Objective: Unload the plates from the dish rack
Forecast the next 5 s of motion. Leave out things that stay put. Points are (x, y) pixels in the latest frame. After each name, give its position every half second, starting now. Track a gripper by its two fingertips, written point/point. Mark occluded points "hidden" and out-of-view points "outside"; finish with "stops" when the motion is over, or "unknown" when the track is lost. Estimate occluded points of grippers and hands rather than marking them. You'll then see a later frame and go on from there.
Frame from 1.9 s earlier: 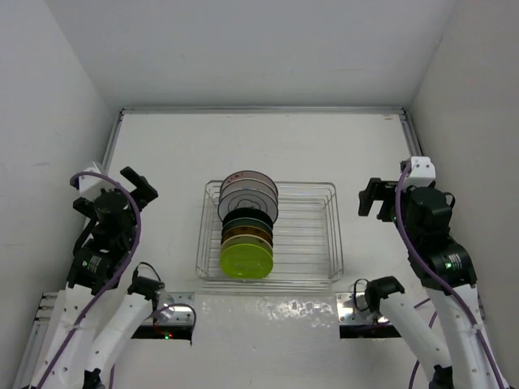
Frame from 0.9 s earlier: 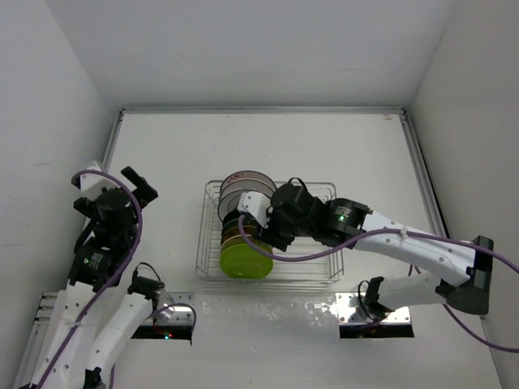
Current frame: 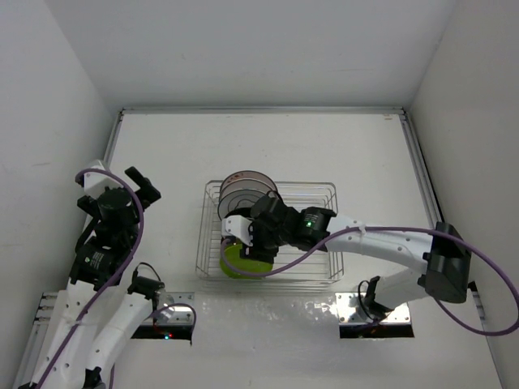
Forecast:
lime green plate: (247, 261) (247, 261) (248, 258) (241, 212) (238, 192) (220, 158) (169, 130) (159, 141) (163, 148) stops
robot's left gripper: (116, 197)/(145, 179) (117, 196)/(146, 179) (117, 196)/(147, 179) (144, 172)/(173, 166) (207, 167)/(222, 177) (217, 167)/(218, 167) (142, 123)/(143, 123) (152, 152)/(153, 151) (144, 164)/(155, 143) (126, 159)/(141, 135) (148, 185)/(172, 174)
robot's right gripper: (251, 257)/(251, 241) (248, 251)/(248, 249) (249, 243)/(249, 243) (245, 192)/(245, 192) (259, 172)/(259, 172) (247, 169)/(272, 153) (272, 175)/(302, 162) (276, 206)/(301, 188) (274, 220)/(295, 199) (260, 250)/(266, 223) (257, 251)/(258, 227)

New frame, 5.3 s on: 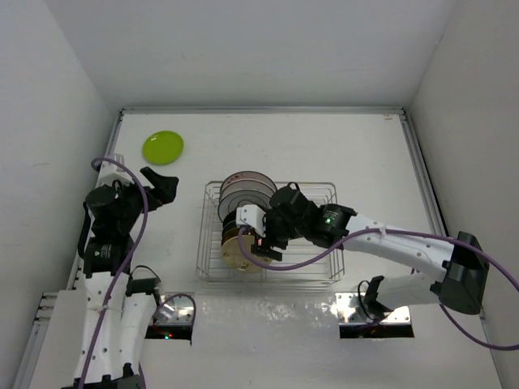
cream floral plate: (247, 253) (247, 253) (247, 251) (246, 243) (239, 208) (233, 172) (211, 154) (189, 123) (162, 120) (162, 137) (164, 145)
robot's left gripper: (151, 186)/(175, 178) (154, 186)/(178, 179) (154, 186)/(179, 179) (155, 186)/(179, 179) (164, 158)/(184, 156) (191, 159)/(200, 160) (199, 157)/(199, 157) (169, 129)/(169, 129) (146, 133)/(146, 133) (144, 142)/(144, 141) (140, 155)/(151, 134)
robot's right gripper: (257, 252)/(257, 229) (253, 252)/(254, 236) (251, 245)/(251, 243) (249, 228)/(249, 228) (268, 169)/(268, 169) (257, 161)/(257, 161) (241, 156)/(242, 156) (265, 154)/(293, 150) (291, 177)/(320, 168) (285, 191)/(313, 179) (275, 203)/(300, 187)

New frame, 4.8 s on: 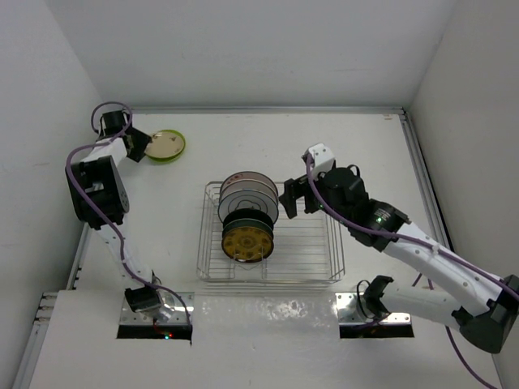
amber patterned plate: (247, 244) (247, 244) (247, 244) (247, 244) (247, 244) (248, 243) (248, 224) (248, 193) (242, 173) (215, 168) (167, 127)
robot's left gripper: (144, 152)/(149, 142) (134, 153)/(147, 132) (129, 149)/(152, 133) (147, 190)/(171, 178) (150, 188)/(173, 178) (152, 188)/(175, 178) (152, 188)/(175, 178) (163, 179)/(184, 172) (192, 165)/(203, 169) (196, 156)/(196, 156) (145, 133)/(145, 133)
robot's right gripper: (280, 196)/(307, 182) (263, 219)/(282, 197) (251, 243)/(255, 221) (252, 248)/(252, 223) (253, 240)/(253, 226) (251, 232)/(251, 229) (253, 223)/(253, 223) (259, 184)/(259, 184) (261, 163)/(261, 163) (231, 163)/(248, 159) (271, 163)/(301, 159)

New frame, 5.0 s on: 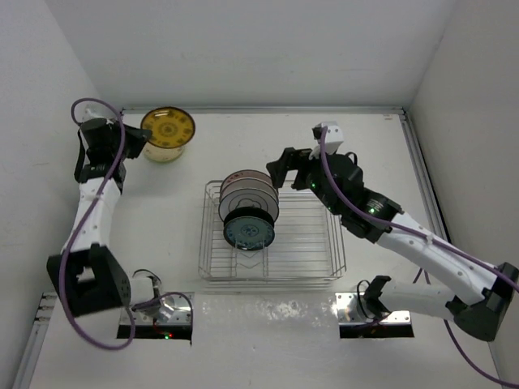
amber patterned plate: (168, 127) (153, 125) (160, 138) (164, 144) stops
blue patterned plate: (249, 233) (249, 233) (249, 233) (249, 233) (249, 233) (249, 233) (249, 233) (249, 233) (250, 228) (246, 198) (236, 179)
robot's left gripper: (147, 132)/(147, 132) (136, 126)/(136, 126) (142, 137)/(143, 135) (146, 159)/(158, 138) (118, 141)/(137, 118) (147, 190)/(170, 179) (150, 187)/(174, 178) (151, 187)/(176, 178) (152, 187)/(176, 178) (164, 182)/(186, 176) (182, 163)/(197, 166)
robot's right gripper: (269, 163)/(298, 159) (284, 177)/(314, 170) (279, 183)/(309, 174) (265, 193)/(292, 179) (245, 223)/(253, 201) (249, 231)/(250, 213) (253, 231)/(253, 216) (251, 224)/(252, 219) (254, 212)/(254, 212) (255, 182)/(255, 182) (256, 171)/(256, 171)

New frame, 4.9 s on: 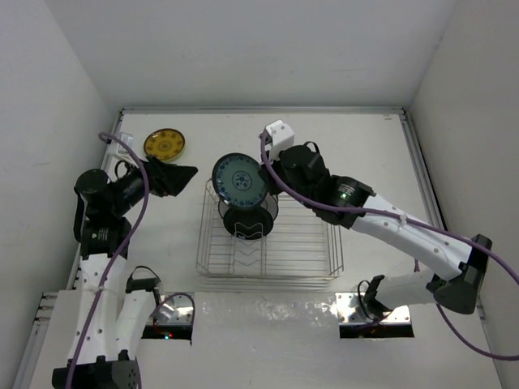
blue patterned plate: (240, 181) (222, 174) (188, 152) (163, 133) (161, 135) (163, 144) stops
black plate: (248, 221) (248, 221) (248, 221) (248, 221) (248, 221) (248, 221) (248, 221) (248, 221) (248, 221) (247, 219) (245, 197)
robot's left gripper: (178, 164)/(195, 166) (196, 165)/(197, 165) (163, 134)/(163, 134) (141, 127)/(141, 127) (145, 138)/(146, 135) (136, 150)/(150, 129) (133, 143)/(155, 124) (152, 194)/(177, 183) (150, 189)/(175, 179) (151, 189)/(176, 179) (155, 188)/(180, 179)
robot's right gripper: (260, 170)/(260, 170) (236, 168)/(236, 168) (247, 173)/(276, 167) (276, 182)/(306, 171) (274, 187)/(304, 173) (256, 190)/(281, 169) (251, 210)/(260, 186) (253, 214)/(256, 197) (252, 210)/(252, 206) (252, 205)/(252, 205) (253, 191)/(253, 191)

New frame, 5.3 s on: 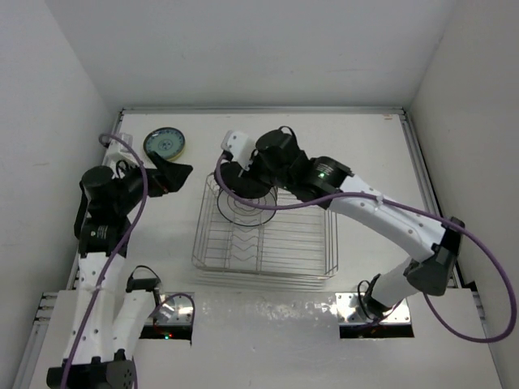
black plate: (243, 179) (238, 157) (219, 150) (175, 127) (159, 127) (163, 139) stops
robot's left gripper: (168, 169)/(189, 166) (187, 160)/(199, 167) (194, 159)/(194, 159) (159, 133)/(159, 133) (148, 134)/(148, 134) (149, 151)/(155, 139) (140, 161)/(153, 138) (148, 172)/(171, 159) (153, 187)/(177, 177) stops
robot's right gripper: (253, 166)/(253, 166) (256, 149)/(256, 149) (232, 154)/(245, 149) (276, 158)/(304, 154) (292, 171)/(323, 165) (278, 181)/(306, 171) (253, 186)/(270, 166) (250, 195)/(256, 179) (248, 194)/(251, 183) (252, 186)/(252, 186) (252, 188)/(252, 188)

